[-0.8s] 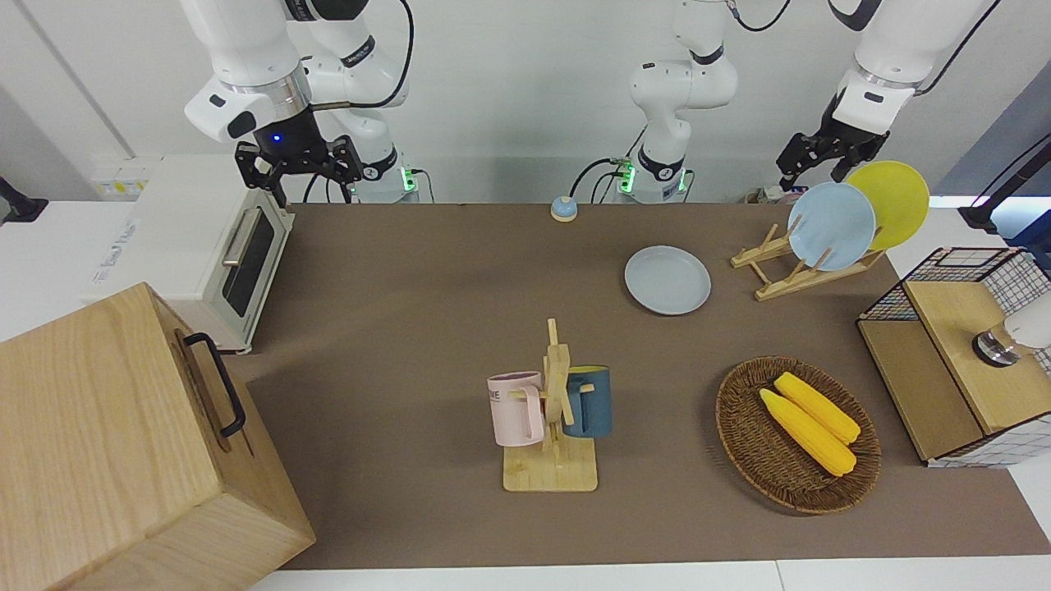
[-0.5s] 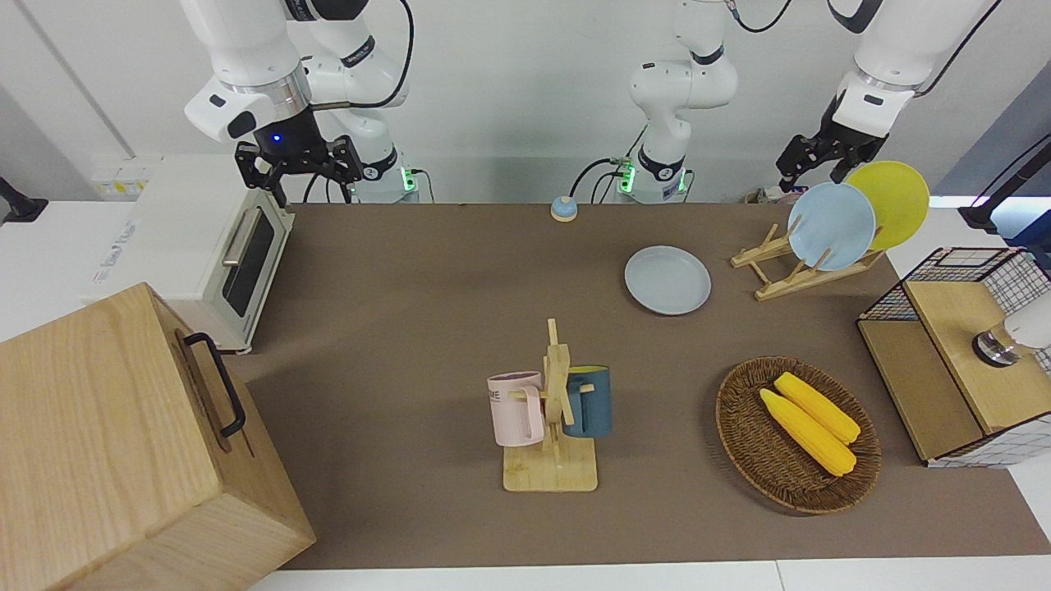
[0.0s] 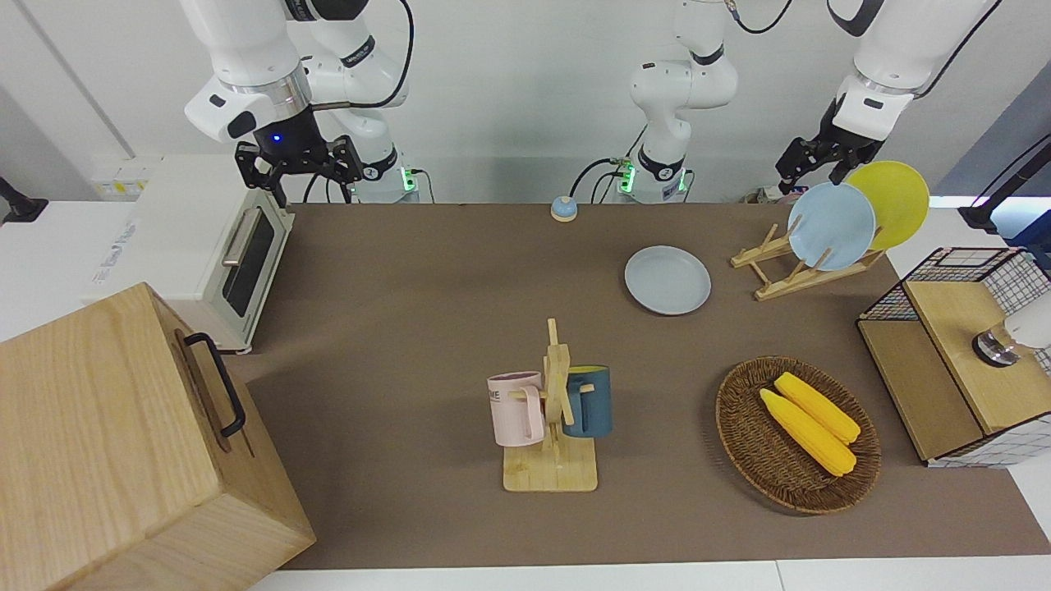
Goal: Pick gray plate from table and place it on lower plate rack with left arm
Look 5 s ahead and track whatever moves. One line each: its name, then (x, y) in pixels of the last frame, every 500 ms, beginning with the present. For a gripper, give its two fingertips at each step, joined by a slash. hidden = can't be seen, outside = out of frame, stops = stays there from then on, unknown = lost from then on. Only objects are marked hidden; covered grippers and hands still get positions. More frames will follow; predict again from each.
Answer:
gray plate: (667, 279) (667, 279) (667, 279) (667, 279) (667, 279) (667, 279) (667, 279) (666, 281) (669, 287) (682, 296) (715, 284)
robot's left gripper: (786, 191)/(832, 181) (777, 204)/(822, 194) (748, 241)/(790, 233) (714, 263)/(752, 255) (701, 264)/(738, 256) (690, 274)/(724, 264) (689, 282)/(716, 273) (699, 280)/(702, 279) (701, 279)/(701, 279) (719, 283)/(720, 282) (755, 267)/(755, 267)

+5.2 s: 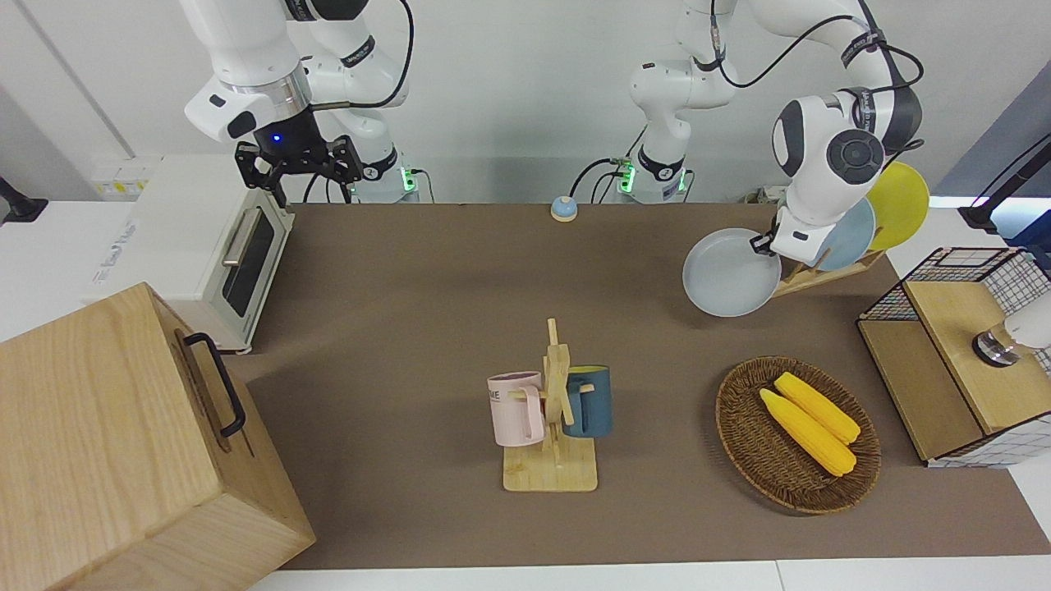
gray plate: (731, 273) (765, 248) (784, 236) (788, 238) (785, 244) stops
robot's left gripper: (773, 251)/(773, 251) (808, 224)/(809, 223) (825, 208)/(826, 208) (823, 211)/(824, 211) (820, 216)/(821, 215) (809, 223)/(826, 213) (780, 235)/(824, 211) (759, 246)/(803, 222) (765, 238)/(806, 216) (789, 221)/(831, 210) (793, 220)/(837, 212)

